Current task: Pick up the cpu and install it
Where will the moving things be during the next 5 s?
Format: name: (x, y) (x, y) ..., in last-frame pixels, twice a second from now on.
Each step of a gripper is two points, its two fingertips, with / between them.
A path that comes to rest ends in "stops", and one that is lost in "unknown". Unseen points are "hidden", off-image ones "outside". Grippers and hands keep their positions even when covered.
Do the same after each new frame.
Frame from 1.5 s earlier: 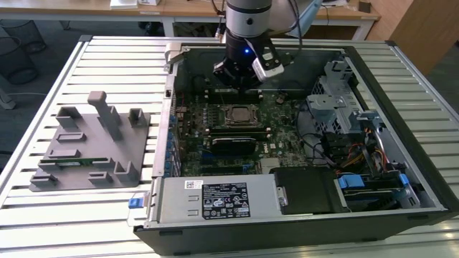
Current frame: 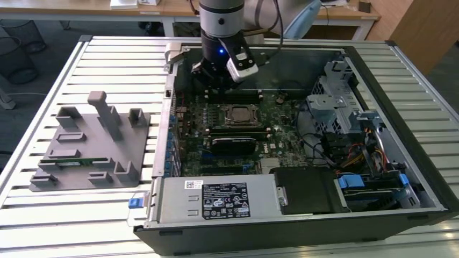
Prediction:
metal CPU socket lever: (217, 97) (217, 97) (217, 97) (217, 97) (217, 97) (217, 97) (219, 96) (222, 96) (228, 97) (234, 99) (237, 100)
gripper: (222, 104)/(221, 104) (218, 103)/(218, 103) (217, 102)/(217, 102) (217, 101)/(216, 101) (215, 100)/(215, 100) (214, 100)/(214, 100) (214, 98)/(214, 98) (215, 97)/(215, 97) (222, 97)/(222, 97) (226, 97)/(226, 97) (226, 95)/(225, 95)

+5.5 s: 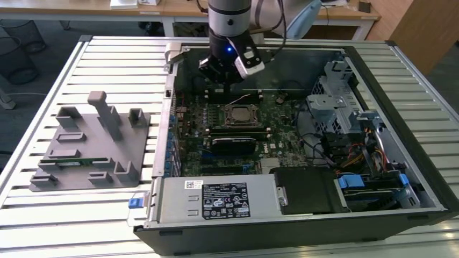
gripper: (226, 97)/(226, 97) (230, 97)/(230, 97) (235, 98)/(234, 98) (235, 98)/(235, 98) (236, 99)/(236, 99) (238, 99)/(238, 99) (239, 99)/(239, 99) (240, 99)/(240, 99) stops

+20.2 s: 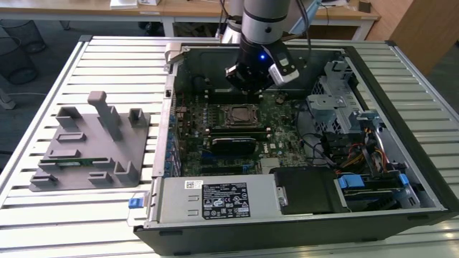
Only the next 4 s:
gripper: (248, 104)/(248, 104) (249, 108)/(249, 108) (250, 112)/(249, 112) (250, 114)/(249, 114) (248, 117)/(248, 117) (247, 121)/(247, 121) (242, 122)/(242, 122) (237, 123)/(236, 123) (236, 125)/(236, 125)

